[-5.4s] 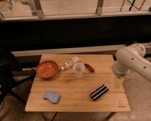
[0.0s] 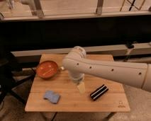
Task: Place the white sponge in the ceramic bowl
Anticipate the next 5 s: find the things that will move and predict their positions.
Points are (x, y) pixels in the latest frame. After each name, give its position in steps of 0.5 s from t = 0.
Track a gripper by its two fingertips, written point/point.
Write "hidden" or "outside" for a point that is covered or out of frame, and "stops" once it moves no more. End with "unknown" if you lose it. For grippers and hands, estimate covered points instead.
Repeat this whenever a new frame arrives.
robot's right gripper: (82, 93)/(71, 78) (77, 93)/(67, 79) (74, 94)/(63, 80) (71, 94)/(59, 82) (67, 95)/(54, 85) (64, 98)/(50, 88) (63, 100)/(49, 92) (62, 101)/(48, 93) (61, 102)/(47, 94) (60, 103)/(46, 95) (60, 103)/(46, 95)

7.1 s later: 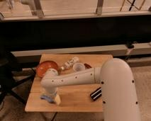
pale blue-white sponge: (49, 97) (49, 98) (48, 99) (47, 99) (46, 100) (46, 100) (44, 98) (44, 97) (45, 97) (45, 95) (45, 94)
robot's right gripper: (58, 104)/(45, 96) (58, 105)/(44, 96) (56, 105)/(42, 97) (50, 104)/(43, 100) (47, 102)/(46, 102) (47, 102)/(46, 101) (48, 101)/(47, 100) (48, 100)/(47, 100) (49, 100)/(48, 99) (50, 97)/(49, 97) (49, 96)/(48, 95)

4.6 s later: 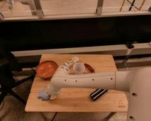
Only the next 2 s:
pale blue-white sponge: (46, 95) (44, 93) (43, 89) (40, 85) (37, 81)
robot's right gripper: (50, 97)/(49, 96) (49, 95)/(48, 95) (48, 91)/(47, 90) (45, 87)/(44, 87) (39, 84)/(39, 83)

